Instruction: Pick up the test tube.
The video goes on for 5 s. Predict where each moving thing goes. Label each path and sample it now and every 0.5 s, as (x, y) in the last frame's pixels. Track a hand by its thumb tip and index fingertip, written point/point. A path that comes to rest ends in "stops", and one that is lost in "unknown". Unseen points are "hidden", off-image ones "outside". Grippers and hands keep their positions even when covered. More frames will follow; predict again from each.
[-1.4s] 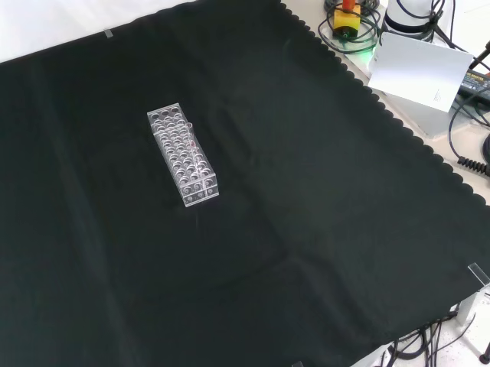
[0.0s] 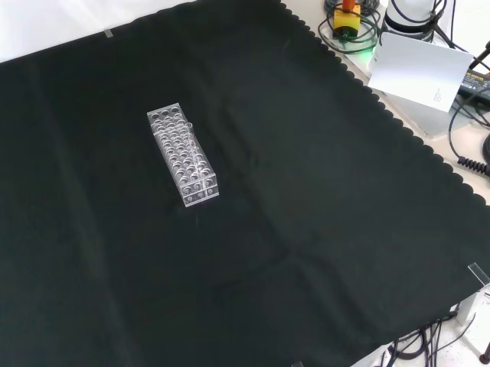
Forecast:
robot hand: outside (236, 21)/(171, 6) (217, 51)/(149, 43) (209, 78)/(142, 78) (204, 104)/(141, 111) (206, 115)/(150, 123) (210, 120)/(165, 125) (210, 126)/(172, 130) (207, 132)/(175, 136) (202, 136)/(180, 138) (197, 138)/(181, 137)

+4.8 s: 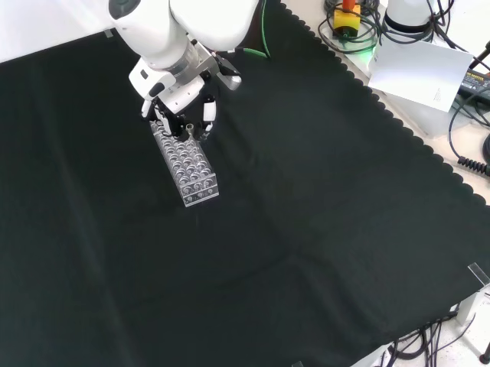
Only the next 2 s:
clear test tube: (194, 151) (191, 149) (192, 144) (193, 139) (191, 134)
robot hand: (199, 138)/(183, 138) (194, 137)/(178, 136) (197, 132)/(179, 131) (199, 127)/(181, 125) (196, 122)/(177, 120)

